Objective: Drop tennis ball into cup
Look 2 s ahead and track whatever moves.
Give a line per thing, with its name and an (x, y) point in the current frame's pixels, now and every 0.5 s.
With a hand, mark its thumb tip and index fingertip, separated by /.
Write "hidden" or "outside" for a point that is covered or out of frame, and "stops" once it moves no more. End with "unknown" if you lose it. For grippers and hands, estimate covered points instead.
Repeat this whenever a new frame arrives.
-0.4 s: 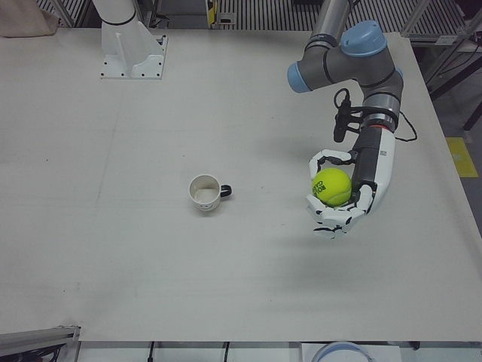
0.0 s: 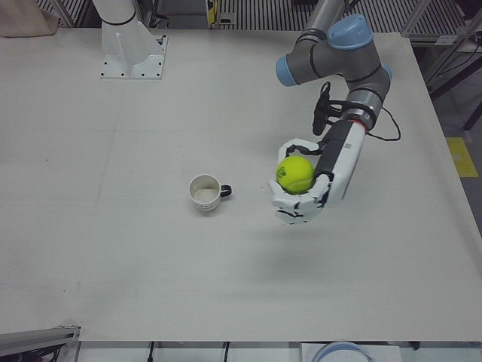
yellow tennis ball: (295, 174) (266, 179) (237, 184) (207, 189) (204, 189)
white robot hand: (279, 165)/(270, 182) (250, 165)/(236, 188) (221, 165)/(201, 193) (192, 165)/(166, 199) (195, 169)/(172, 204)

